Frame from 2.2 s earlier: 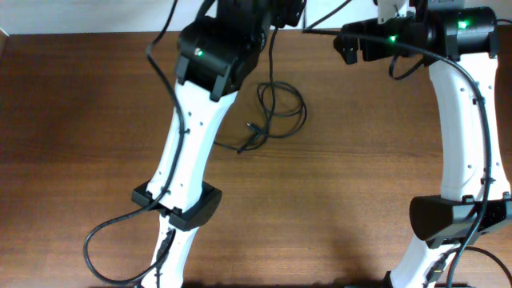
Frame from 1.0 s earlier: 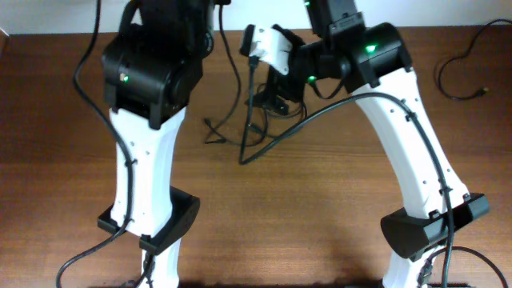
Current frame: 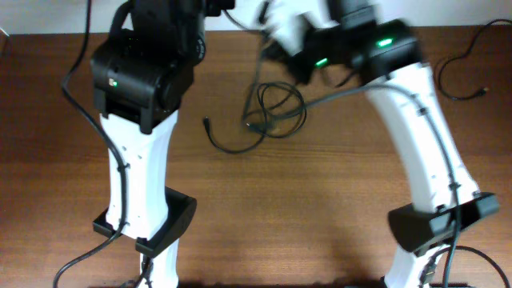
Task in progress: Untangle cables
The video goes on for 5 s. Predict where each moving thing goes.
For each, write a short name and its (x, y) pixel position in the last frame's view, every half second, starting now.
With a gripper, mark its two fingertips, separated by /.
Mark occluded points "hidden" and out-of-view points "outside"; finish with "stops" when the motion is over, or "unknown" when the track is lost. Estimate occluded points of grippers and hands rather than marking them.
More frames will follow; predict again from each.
short black cable: (282, 46) (416, 84) (465, 107) (491, 134) (484, 124) (484, 120) stops
robot's left gripper: outside outside outside outside outside outside outside/(203, 4) outside/(209, 6) outside/(210, 7) (152, 6)/(210, 15) (152, 10)/(209, 19)
robot's right gripper: (273, 50)/(273, 50) (435, 16)/(435, 16) outside outside outside outside outside outside (386, 28)/(425, 39) (275, 90)/(303, 71) (275, 128)/(295, 108)

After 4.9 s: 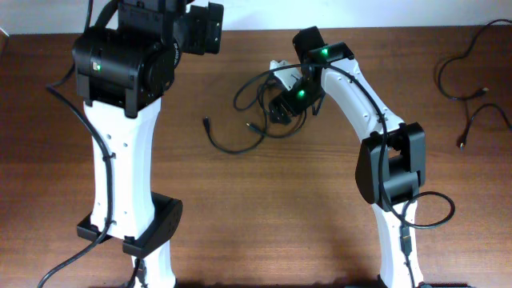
long black USB cable: (267, 118) (267, 118) (267, 118) (267, 118) (267, 118) (267, 118) (267, 118) (267, 118) (269, 119) (295, 76) (321, 52)
robot's left gripper: (152, 9)/(209, 18) (152, 14)/(209, 23) (152, 9)/(209, 18) (152, 11)/(209, 20) (165, 22)/(217, 32) (154, 14)/(208, 23) (79, 24)/(140, 22) (84, 26)/(145, 25) (86, 29)/(146, 28) (103, 28)/(161, 28) (186, 35)/(229, 39)
robot's right gripper: (272, 120)/(295, 102) (276, 130)/(289, 105) (276, 133)/(286, 106) (281, 114)/(281, 114) (287, 34)/(287, 33) (271, 95)/(271, 95) (253, 108)/(258, 100) (251, 126)/(268, 104) (272, 114)/(272, 114) (281, 46)/(281, 46) (302, 11)/(302, 10)

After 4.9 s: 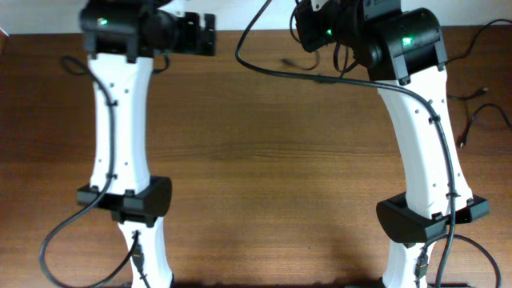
long black USB cable: (322, 50) (318, 70) (333, 59) (335, 60) (355, 63) (343, 69) (322, 90) (294, 111) (286, 120) stops
robot's left gripper: (171, 35)/(216, 37) (260, 47)/(296, 57) (282, 58)/(316, 70) (300, 60)/(309, 63) (289, 61)/(289, 61) (264, 55)/(264, 55) (219, 38)/(219, 38) (210, 40)/(210, 40) (209, 45)/(209, 45) (209, 47)/(209, 47) (208, 50)/(208, 50)
robot's right gripper: (301, 11)/(301, 11) (322, 3)/(322, 3) (334, 0)/(334, 0) (335, 5)/(335, 5) (372, 3)/(372, 3) (351, 14)/(351, 14) (304, 58)/(304, 58) (263, 127)/(275, 121) (269, 95)/(302, 83) (291, 74)/(318, 96) (294, 88)/(298, 117)

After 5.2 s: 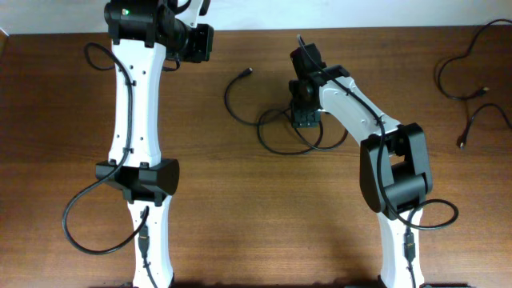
long black USB cable: (285, 122) (285, 122) (285, 122) (285, 122) (285, 124) (294, 87) (293, 57) (311, 47) (352, 47) (367, 44) (370, 42)
robot's left gripper: (208, 52)/(208, 52) (208, 54)/(208, 54) (208, 55)/(208, 55) (208, 57)/(208, 57) (208, 57)/(208, 57) (208, 57)/(208, 57) (208, 57)/(208, 57) (236, 32)/(236, 32) (330, 25)/(330, 25) (336, 13)/(337, 13) (358, 16)/(363, 16)
robot's right gripper: (295, 98)/(297, 122) (299, 100)/(299, 100) (305, 115)/(305, 115) (303, 102)/(302, 125) (301, 115)/(301, 116) (292, 64)/(293, 65) outside outside outside outside outside

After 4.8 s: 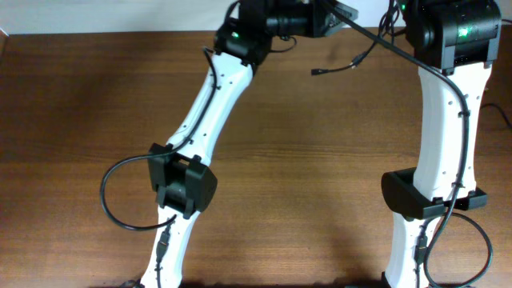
long black USB cable: (370, 42) (370, 42) (366, 50) (360, 46) (357, 45) (358, 46) (361, 47) (361, 48) (355, 49) (352, 51) (348, 53)
robot's left gripper: (354, 14)/(357, 14) (361, 28)/(368, 27) (383, 37)/(389, 36) (377, 36)/(377, 36) (357, 29)/(358, 29) (357, 30)/(359, 29) (370, 39)/(373, 38) (369, 39)/(372, 37) (368, 38)/(371, 36) (360, 33)/(364, 31) (361, 34)/(365, 32)

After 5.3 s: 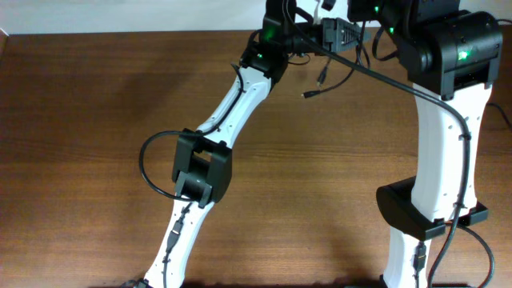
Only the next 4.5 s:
long black USB cable: (346, 54) (358, 42) (378, 29) (390, 36) (396, 36) (388, 44) (393, 44) (406, 47) (432, 56) (450, 62)
robot's left gripper: (366, 36)/(369, 35) (359, 33)/(359, 33) (311, 24)/(311, 24) (306, 33)/(306, 33) outside outside outside (358, 29)/(358, 29) (293, 13)/(334, 20) (267, 13)/(314, 21)
robot's right gripper: outside outside outside outside (471, 5)/(471, 5) (449, 21)/(449, 21) outside outside outside outside

